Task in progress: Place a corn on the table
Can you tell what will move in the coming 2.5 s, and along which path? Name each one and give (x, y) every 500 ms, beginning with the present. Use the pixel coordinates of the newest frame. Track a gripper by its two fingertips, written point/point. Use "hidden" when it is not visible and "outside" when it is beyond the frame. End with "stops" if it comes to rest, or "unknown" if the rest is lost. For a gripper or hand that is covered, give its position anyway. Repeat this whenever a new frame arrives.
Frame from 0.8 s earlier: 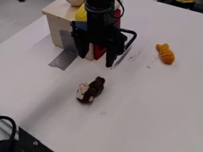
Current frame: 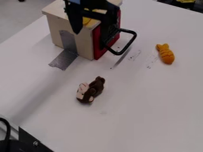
yellow toy corn: (83, 12) (82, 11) (80, 11) (86, 16) (120, 48) (131, 101)
black robot gripper: (77, 34)/(103, 41) (74, 27)/(98, 33) (71, 20)/(92, 24) (77, 24)/(95, 27) (108, 56)/(128, 62) (119, 105)/(138, 114)

